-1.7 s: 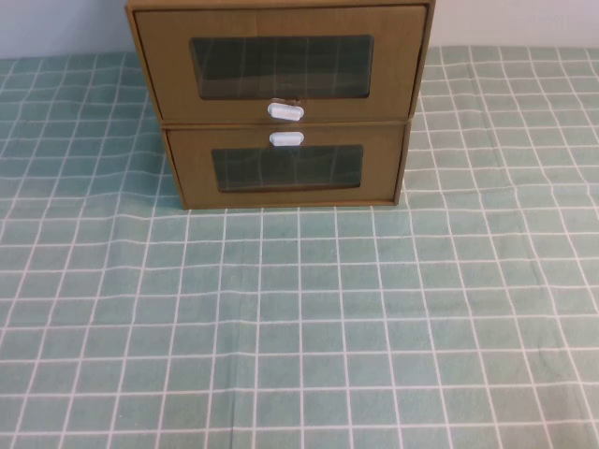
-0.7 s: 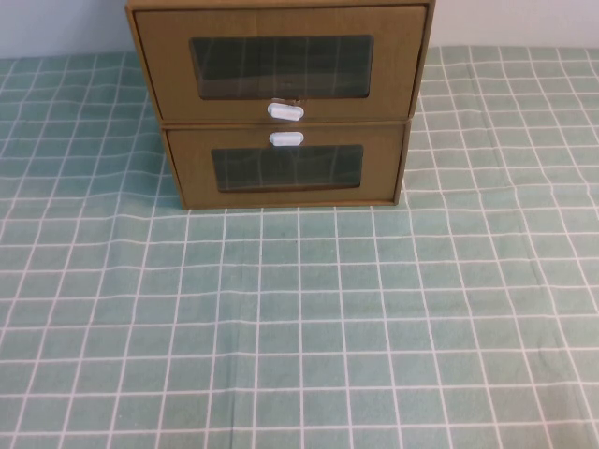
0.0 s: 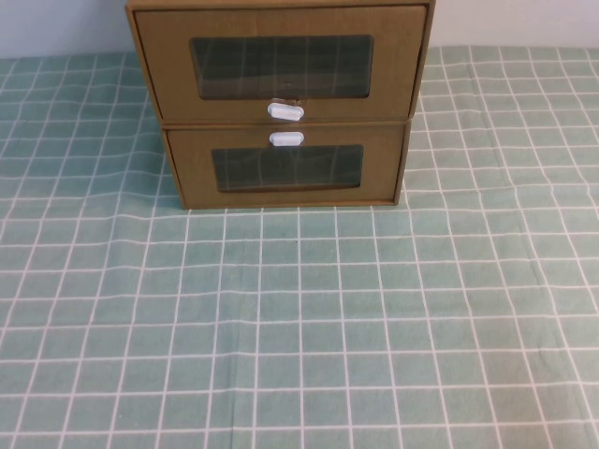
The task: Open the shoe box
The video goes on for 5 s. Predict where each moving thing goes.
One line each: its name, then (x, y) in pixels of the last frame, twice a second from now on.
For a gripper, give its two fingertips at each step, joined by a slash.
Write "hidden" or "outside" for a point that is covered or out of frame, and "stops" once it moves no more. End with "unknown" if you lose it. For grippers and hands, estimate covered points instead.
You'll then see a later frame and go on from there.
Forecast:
right gripper: outside outside outside outside outside outside (365, 14)/(367, 42) (343, 86)/(345, 112) (322, 158)/(323, 182) (302, 143)/(302, 164) (289, 128)/(290, 147)

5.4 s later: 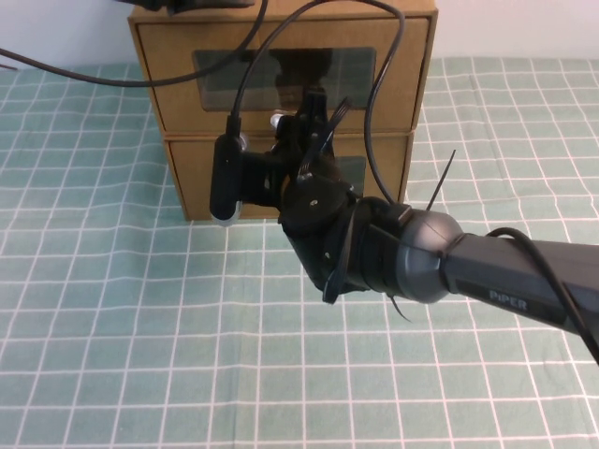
brown cardboard shoe box drawer: (285, 76) (285, 72) (285, 73) (284, 85) (283, 96) (283, 110) (282, 130) (281, 135) stops
left gripper: (253, 6)/(253, 1) (255, 4)/(255, 0) (256, 5)/(256, 0) (262, 7)/(262, 1) (268, 9)/(268, 2) (273, 11)/(273, 3) (273, 12)/(273, 4) outside outside outside outside
right gripper: (286, 117)/(287, 136) (279, 103)/(281, 122) (281, 103)/(283, 121) (281, 133)/(282, 149) (281, 162)/(282, 177) (281, 195)/(282, 209) (285, 239)/(285, 255) outside outside outside outside

